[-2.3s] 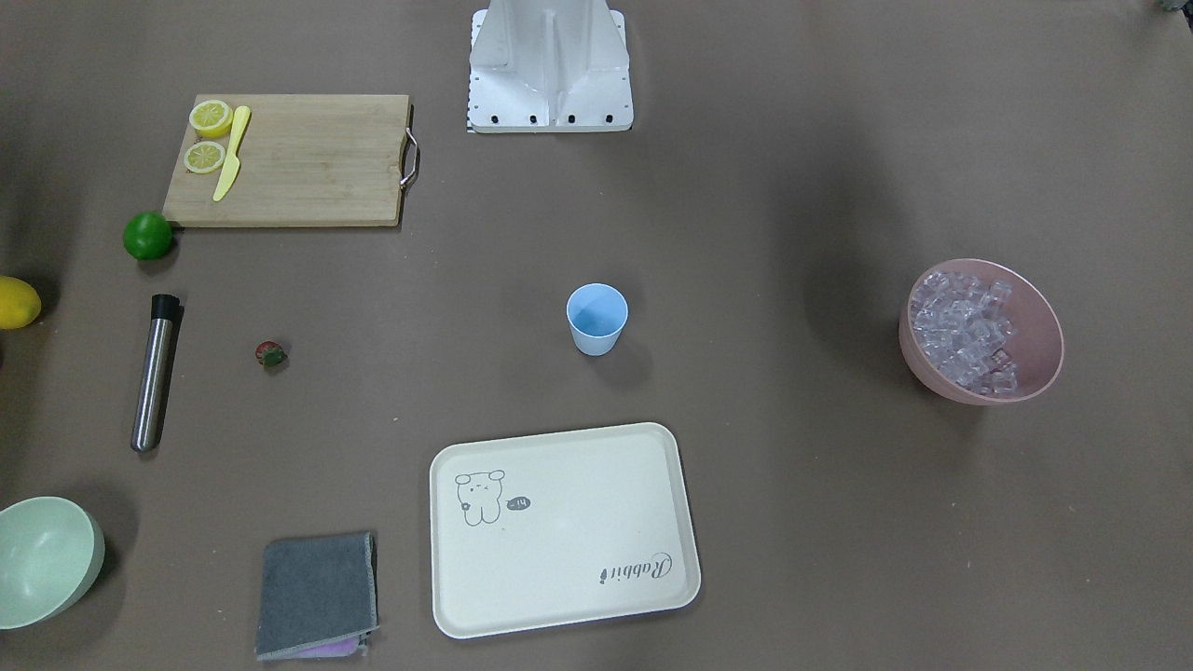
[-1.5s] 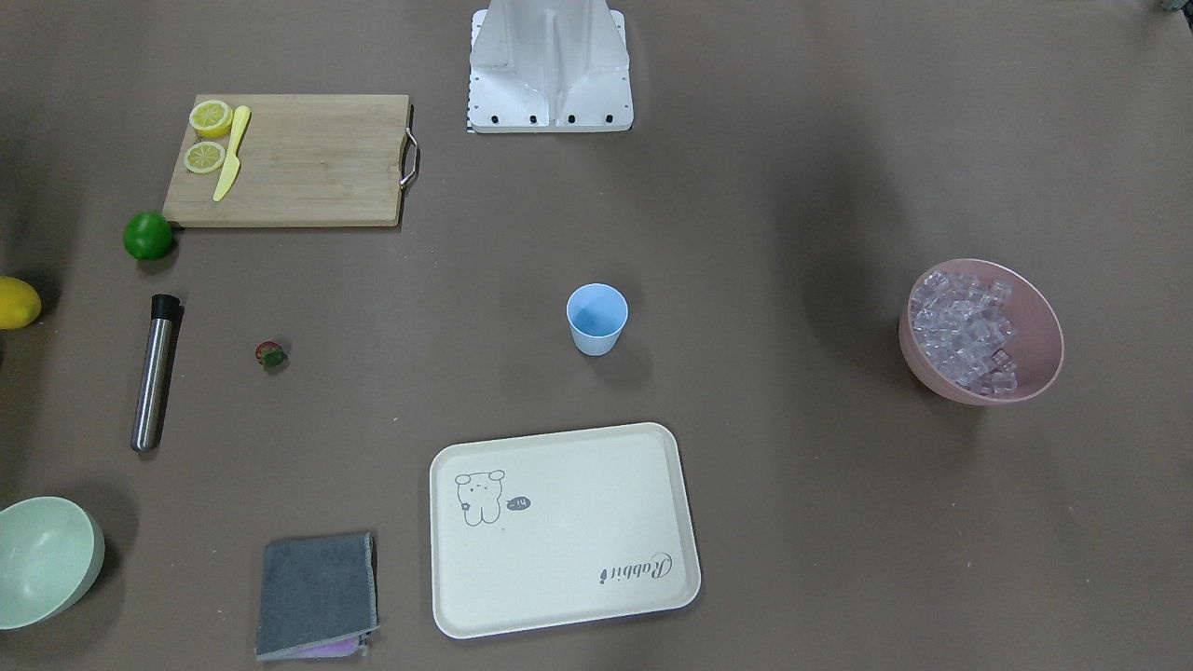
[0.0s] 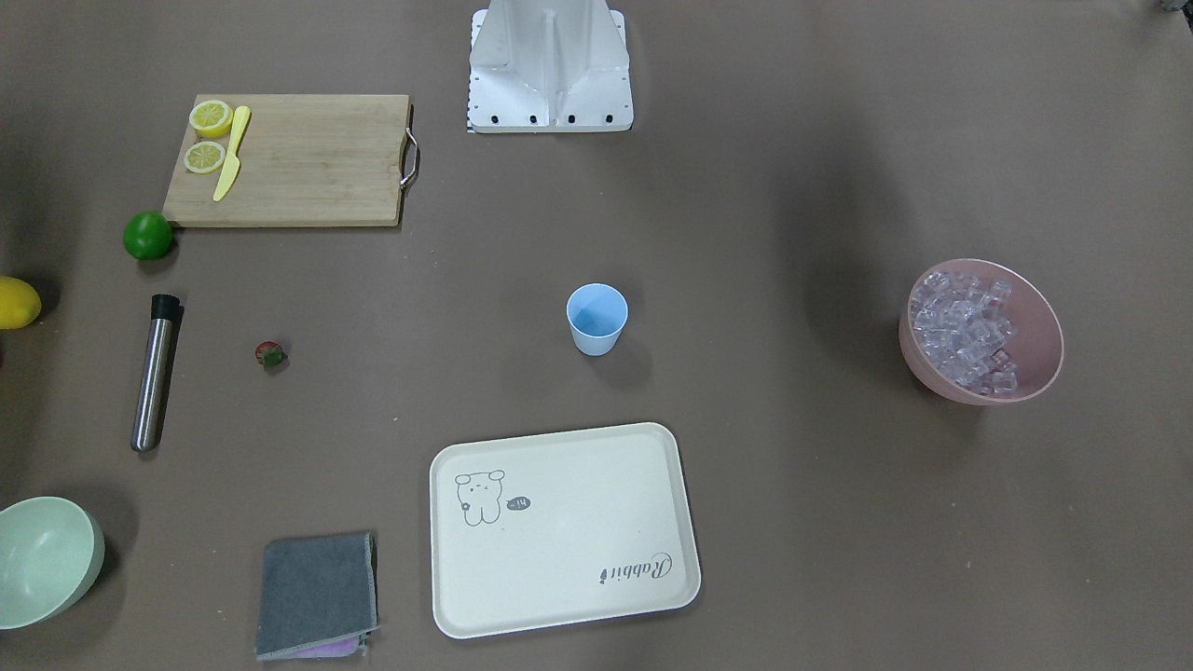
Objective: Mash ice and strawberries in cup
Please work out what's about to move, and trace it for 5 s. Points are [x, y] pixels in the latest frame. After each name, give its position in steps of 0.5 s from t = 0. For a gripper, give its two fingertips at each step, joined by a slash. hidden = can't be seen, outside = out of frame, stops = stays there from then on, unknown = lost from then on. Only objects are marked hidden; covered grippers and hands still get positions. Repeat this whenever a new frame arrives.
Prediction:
robot's left gripper: outside outside outside outside outside outside outside outside [1132, 247]/[1076, 263] [1023, 266]/[971, 287] [1001, 281]/[951, 300]

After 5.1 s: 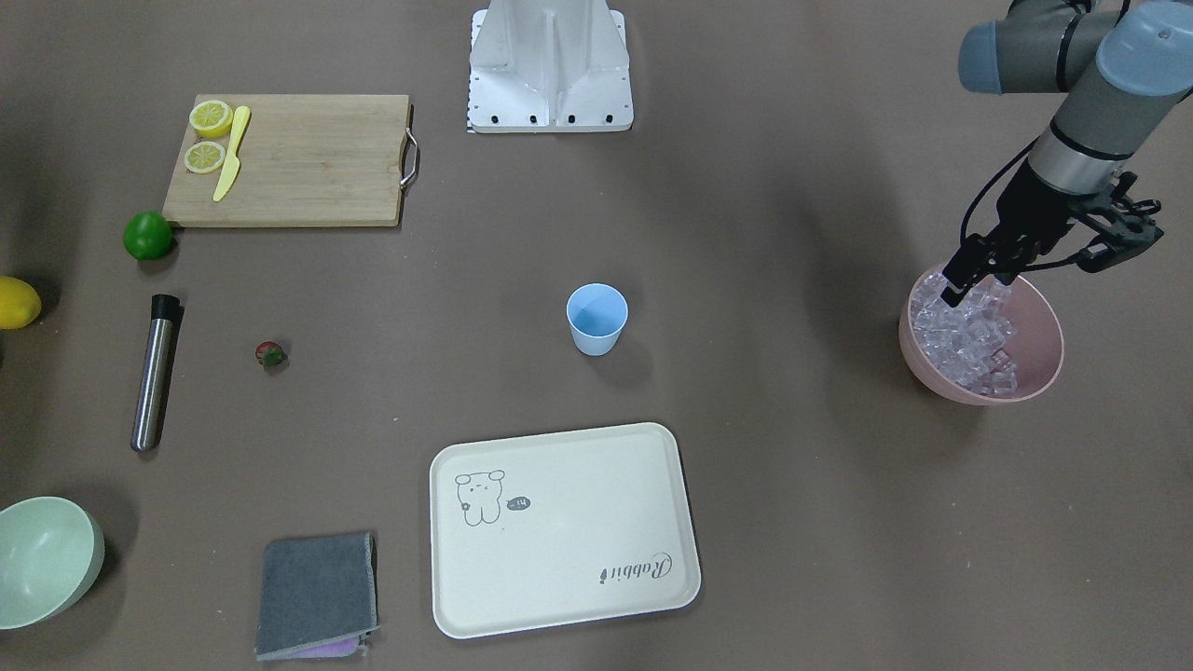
clear ice cube: [936, 285] [936, 285] [936, 285] [936, 285] [936, 285] [936, 285] [936, 285] [934, 287] [931, 289] [943, 298] [958, 309]
robot's left gripper: [1000, 283]/[950, 302] [976, 284]/[929, 303] [961, 286]/[925, 301] [965, 284]/[932, 298] [967, 285]/[934, 299] [964, 285]/[931, 299] [955, 283]/[922, 297] [953, 283]/[922, 296] [947, 286]/[924, 295] [943, 287]/[928, 293] [1013, 298]/[998, 304]

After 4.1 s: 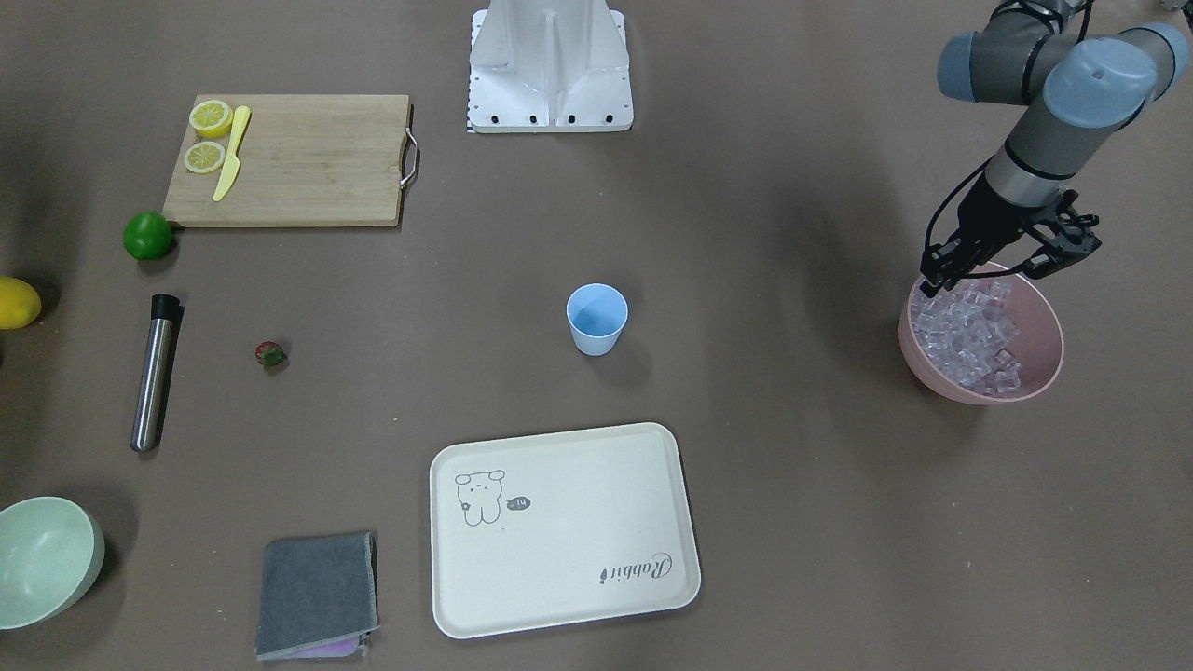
clear ice cube: [930, 289] [946, 300] [962, 311] [922, 315] [730, 303] [663, 303] [610, 304] hidden hidden hidden hidden
robot's left gripper: [942, 288]/[927, 294] [949, 287]/[934, 293] [1023, 301]/[1008, 307] [923, 324]/[908, 328] [694, 300]/[678, 302] [631, 299]/[614, 300] [619, 306]/[601, 308] [623, 307]/[588, 311] [667, 306]/[606, 312] [835, 290]/[761, 294] [1004, 287]/[933, 304]

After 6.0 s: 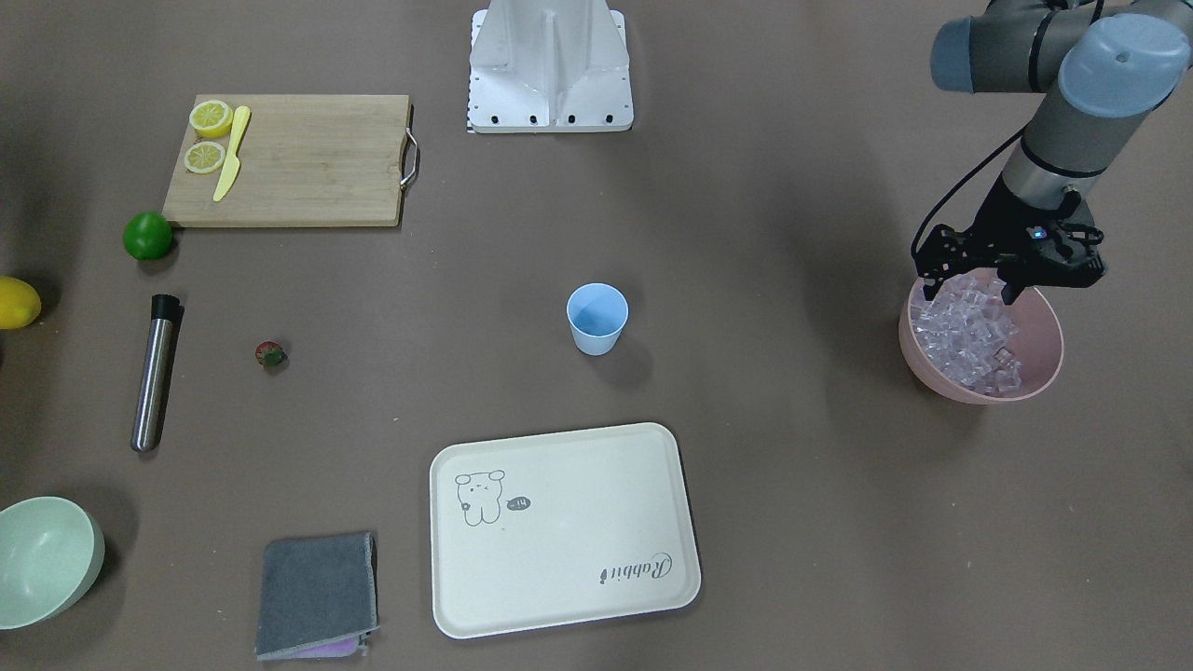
clear ice cube: [979, 302] [979, 302] [979, 302] [979, 302] [979, 302] [979, 302] [978, 302] [973, 304] [990, 305] [1010, 305] [978, 328]
robot's left gripper: [1002, 301]/[930, 296] [998, 299]/[931, 286] [1020, 295]/[954, 284] [1018, 307]/[957, 295] [1011, 307]/[957, 296] [1004, 305]/[951, 294] [1000, 309]/[950, 298] [986, 309]/[955, 302] [979, 308]/[960, 303] [1010, 305]/[991, 300] [1006, 333]/[985, 331]

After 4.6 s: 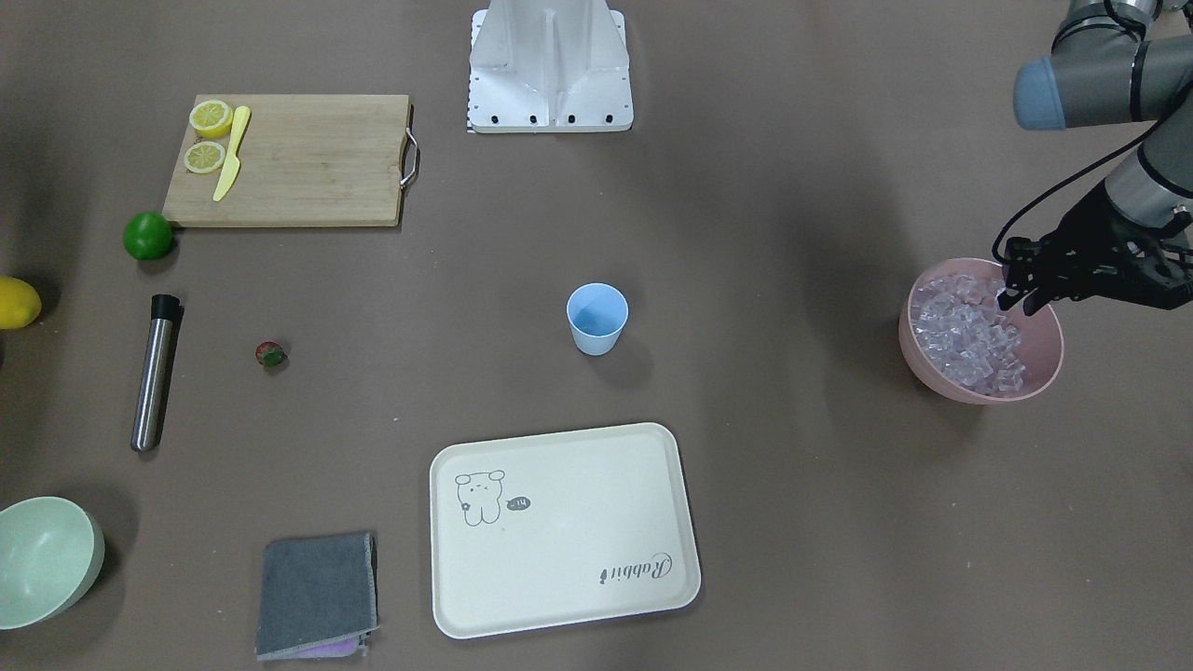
clear ice cube: [1016, 306] [961, 338] [820, 328] [669, 313] [614, 317] [598, 326] stops
robot's left gripper: [1022, 310]/[1001, 305] [977, 342]/[956, 340] [766, 336]/[745, 336] [645, 315]/[625, 314] [622, 313]/[603, 311] [621, 307]/[591, 304] [643, 304]/[581, 299] [736, 300]/[664, 297] [902, 293]/[827, 296] [1005, 289]/[935, 300] [1032, 303]/[968, 320]

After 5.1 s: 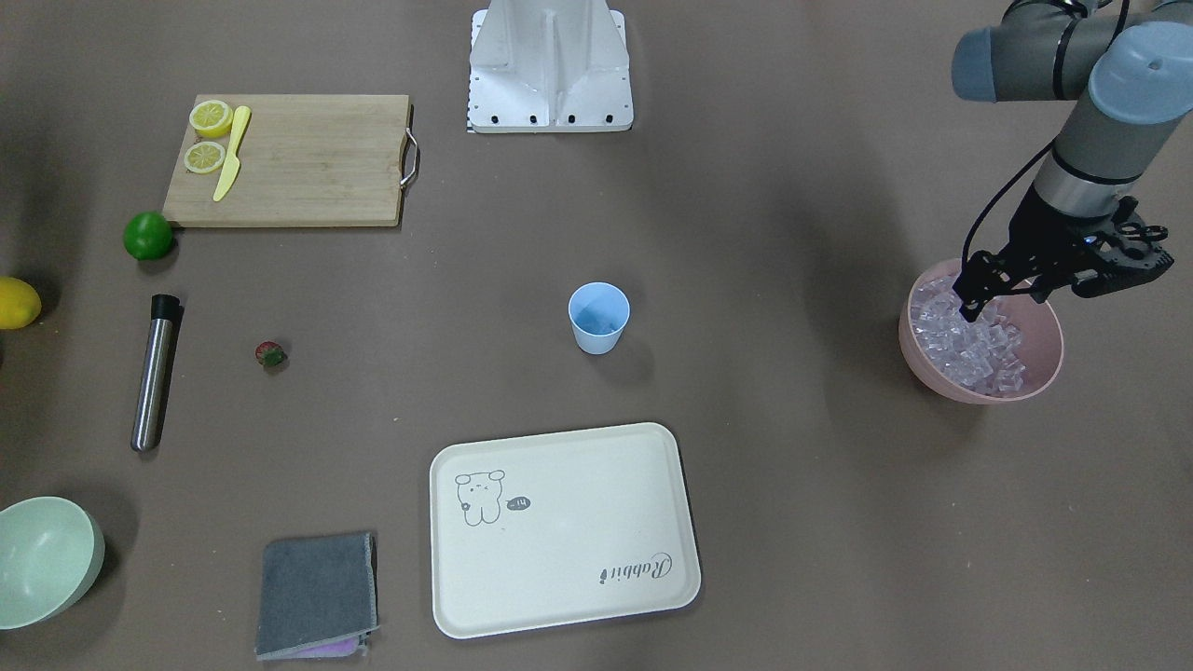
robot's left gripper: [1031, 306]/[968, 323] [1029, 318]/[969, 335] [1010, 320]/[951, 336] [994, 315]/[935, 330] [1003, 310]/[946, 327] [1027, 312]/[969, 329] [1001, 318]/[934, 318] [955, 313]/[889, 291] [952, 323]/[892, 286] [1003, 339]/[945, 294] [1001, 359]/[948, 313]

